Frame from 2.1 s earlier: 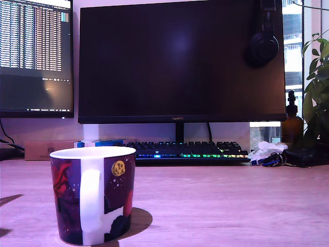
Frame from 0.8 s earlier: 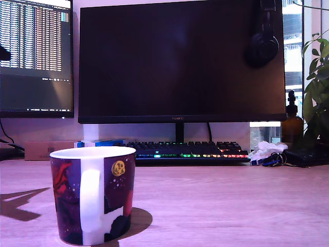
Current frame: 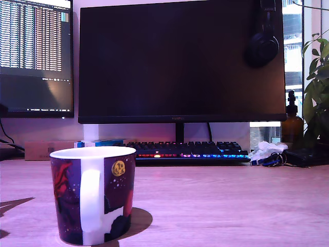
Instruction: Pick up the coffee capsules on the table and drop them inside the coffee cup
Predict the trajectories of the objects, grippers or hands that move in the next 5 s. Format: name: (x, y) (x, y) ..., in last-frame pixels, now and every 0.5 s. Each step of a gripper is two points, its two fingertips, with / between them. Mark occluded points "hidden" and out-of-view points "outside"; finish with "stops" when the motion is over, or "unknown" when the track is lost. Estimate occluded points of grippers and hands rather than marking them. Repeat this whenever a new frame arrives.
gripper: (3, 109)/(3, 109) (1, 134)/(1, 134) (5, 153)/(19, 152) (13, 158)/(33, 157) (18, 162)/(38, 162) (33, 175)/(50, 175) (66, 183)/(81, 185) (73, 182)/(88, 185) (75, 181)/(89, 184) (83, 177)/(97, 179) (96, 179)/(106, 181)

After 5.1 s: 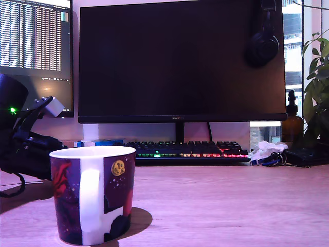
blue coffee capsule: hidden hidden hidden hidden (84, 151) (77, 140) (70, 124) (62, 97) (69, 91) (78, 96) (80, 100)
gripper: (98, 177)/(106, 179) (99, 178)/(105, 179) (99, 177)/(105, 179) (96, 176)/(103, 176) (92, 161)/(98, 160) (86, 153)/(92, 151) (80, 140)/(85, 136) (71, 111)/(76, 105) (83, 108)/(87, 102) (93, 114)/(97, 108) (91, 116)/(96, 112)

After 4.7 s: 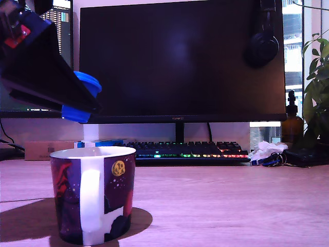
blue coffee capsule: (80, 97) (81, 101) (84, 113) (87, 125) (89, 132) hidden hidden hidden hidden hidden hidden
gripper: (93, 114)/(98, 109) (92, 118)/(97, 114) (97, 151)/(102, 150) (100, 149)/(105, 148) (100, 149)/(105, 148) (99, 149)/(107, 147) (99, 149)/(108, 147) (103, 124)/(104, 123) (83, 100)/(83, 100) (54, 86)/(55, 86) (18, 113)/(18, 113)

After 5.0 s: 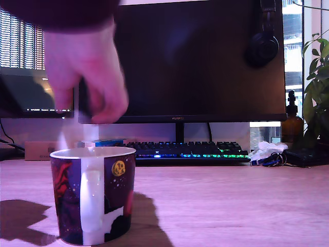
gripper: (18, 113)/(18, 113) (16, 110)/(16, 110) (15, 111)/(15, 111) (22, 102)/(22, 102) (27, 127)/(50, 112) (36, 151)/(70, 131) (45, 153)/(80, 138) (35, 149)/(75, 139) (36, 157)/(76, 149) (39, 156)/(79, 147) (51, 176)/(89, 168)

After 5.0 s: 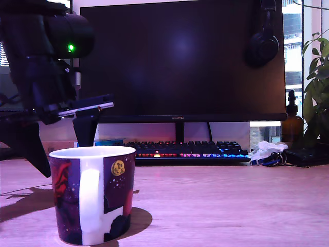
white coffee capsule: hidden hidden hidden hidden hidden (60, 175) (54, 134) (70, 111) (73, 112) (89, 119) (96, 122)
gripper: (51, 176)/(89, 168) (52, 192)/(89, 186) (47, 190)/(83, 184) (46, 192)/(83, 186) (56, 191)/(73, 188) (62, 176)/(78, 174) (54, 140)/(68, 137) (66, 117)/(80, 111) (71, 120)/(84, 113) (91, 119)/(105, 111) (92, 130)/(106, 123)

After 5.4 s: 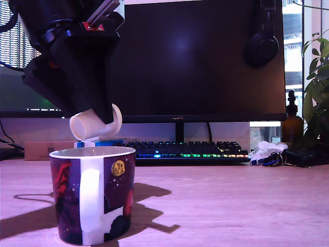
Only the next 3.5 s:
gripper: (93, 130)/(107, 123) (83, 134)/(111, 121) (111, 122)/(118, 119) (149, 57)/(149, 57) (97, 73)/(97, 73) (53, 73)/(53, 73) (21, 98)/(21, 98) outside

